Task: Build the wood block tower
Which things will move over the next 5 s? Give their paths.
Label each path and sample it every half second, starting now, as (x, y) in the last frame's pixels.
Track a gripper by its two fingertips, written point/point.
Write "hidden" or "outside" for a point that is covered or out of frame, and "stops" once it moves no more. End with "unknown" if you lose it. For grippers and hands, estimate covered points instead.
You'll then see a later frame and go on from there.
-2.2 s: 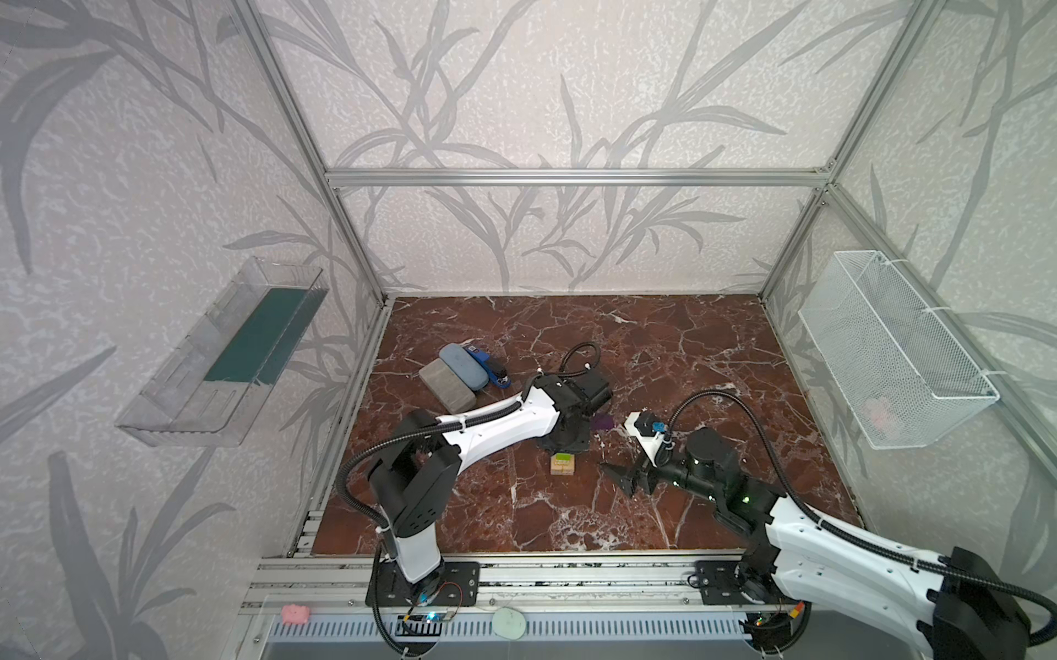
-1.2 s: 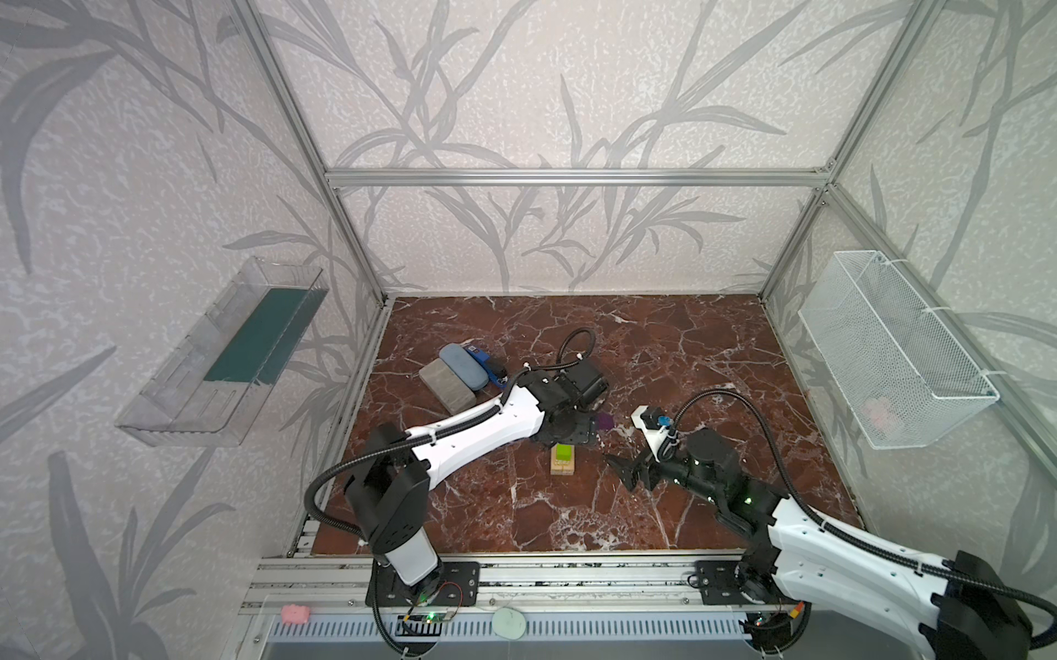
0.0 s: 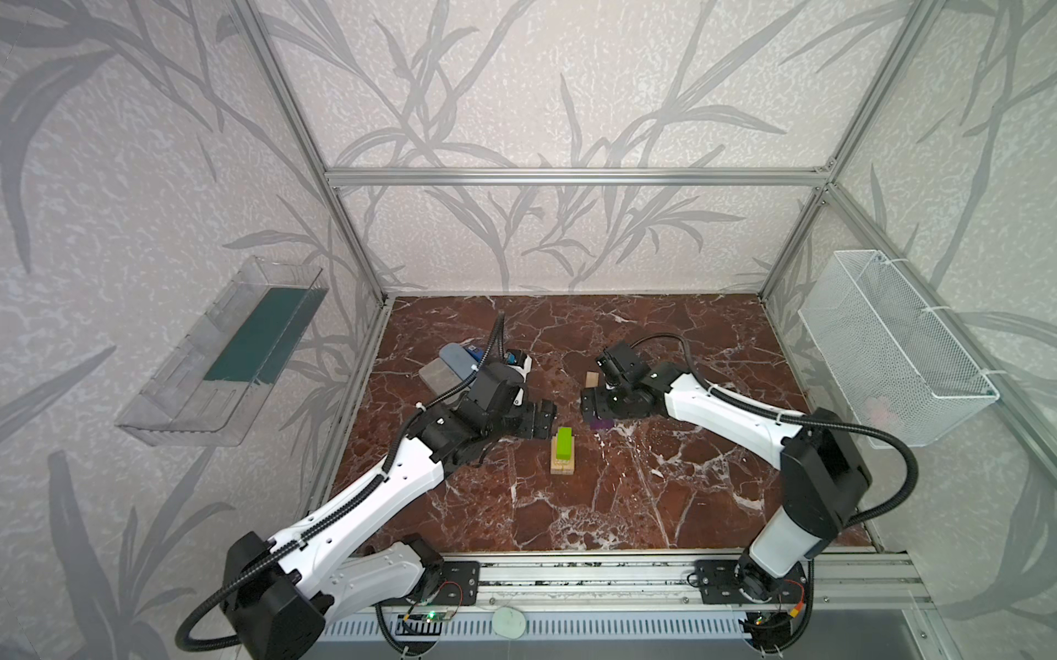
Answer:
robot's left gripper: (513, 402)/(555, 411) (497, 393)/(540, 404) (502, 391)/(544, 399) (506, 385)/(548, 392) (506, 390)/(548, 397) (497, 406)/(539, 409) (482, 423)/(526, 423) (472, 434)/(515, 430) stops
robot's right gripper: (581, 409)/(622, 407) (566, 385)/(600, 384) (576, 383)/(601, 383) (585, 386)/(601, 386) (588, 390)/(600, 389) (593, 377)/(606, 378) (579, 416)/(594, 416) (560, 440)/(575, 441) stops

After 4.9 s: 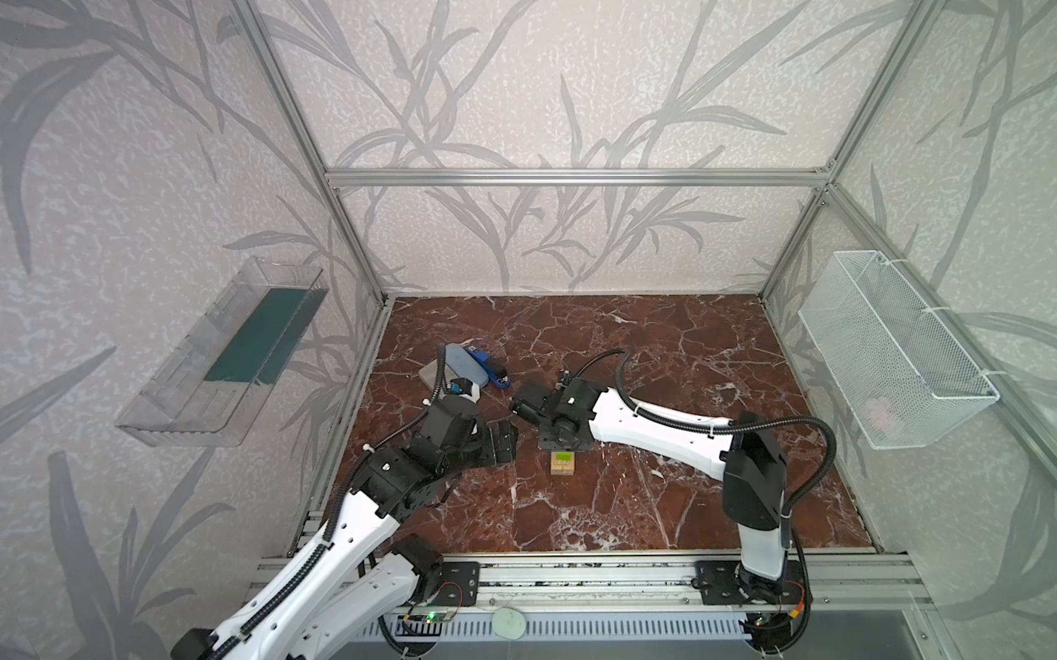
robot's left gripper: (473, 437)/(516, 431) (472, 437)/(516, 431) (469, 436)/(512, 429) (469, 436)/(512, 429) (468, 436)/(512, 429) (468, 436)/(512, 429) (467, 436)/(511, 428) (467, 436)/(511, 428) (468, 428)/(512, 423) (482, 424)/(526, 423) (488, 415)/(531, 413)
robot's right gripper: (556, 435)/(571, 436) (557, 436)/(571, 436) (558, 438)/(573, 439) (557, 438)/(573, 439) (555, 439)/(574, 440) (556, 441)/(572, 441) (554, 440)/(572, 441) (546, 437)/(573, 438) (546, 417)/(584, 415) (589, 417)/(624, 410) (602, 439)/(633, 427)

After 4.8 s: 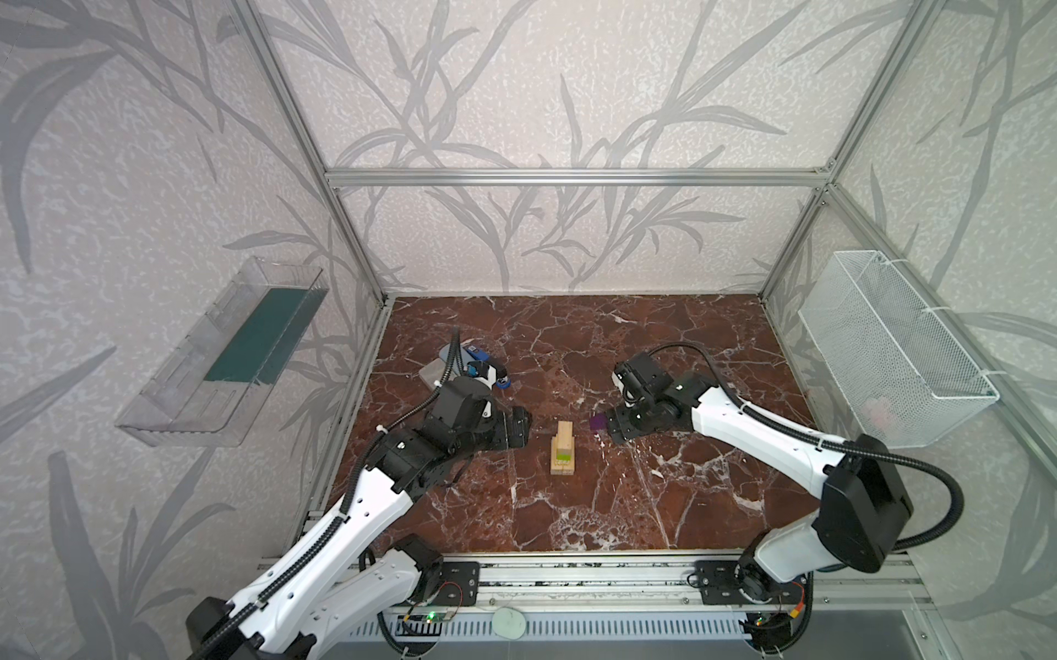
robot's left gripper: (488, 418)/(530, 417) (487, 409)/(531, 406) (482, 407)/(526, 404) (481, 407)/(525, 403) (479, 405)/(523, 401) (477, 404)/(522, 401) (478, 404)/(522, 401) (478, 408)/(522, 404) (477, 427)/(519, 421) stops
robot's right gripper: (607, 431)/(640, 421) (599, 441)/(628, 427) (598, 430)/(626, 415) (595, 416)/(618, 404) (591, 420)/(609, 412) (594, 420)/(608, 415) (597, 422)/(608, 417) (607, 414)/(620, 411) (600, 417)/(615, 417) (568, 431)/(584, 432) (557, 434)/(572, 435)

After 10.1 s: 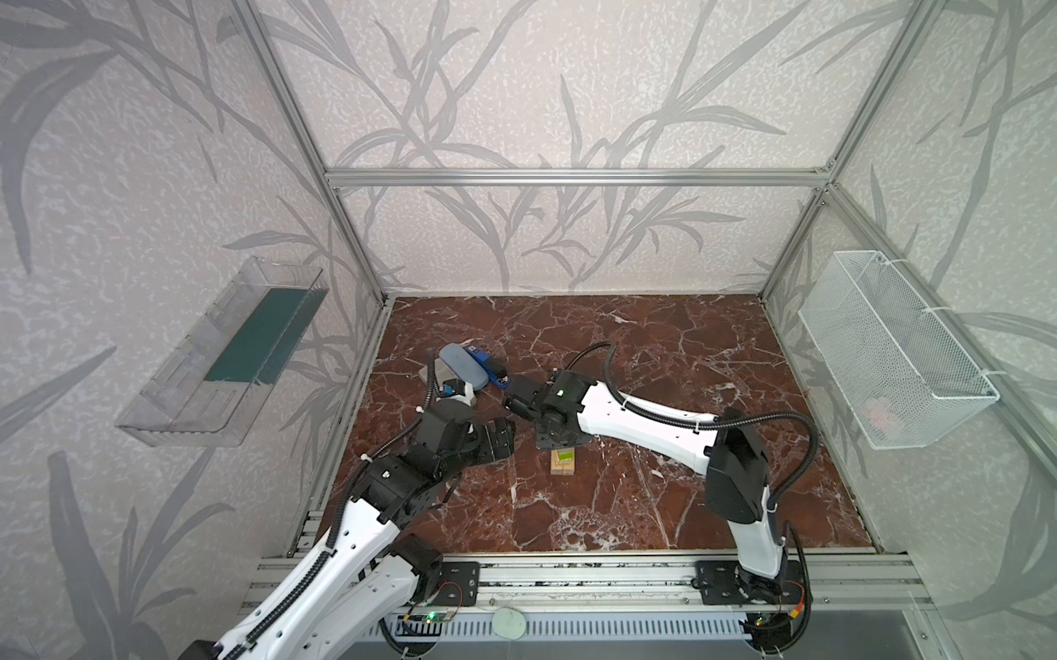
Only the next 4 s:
robot's left gripper: (472, 433)/(513, 425) (472, 433)/(514, 425) (471, 433)/(513, 425) (440, 409)/(485, 396) (390, 411)/(431, 397) (412, 394)/(452, 387) (411, 388)/(452, 380) stops
robot's right gripper: (555, 435)/(570, 433) (551, 435)/(574, 432) (545, 432)/(580, 428) (607, 372)/(656, 370) (702, 396)/(747, 396) (675, 398)/(715, 392) (675, 387)/(715, 382) stops

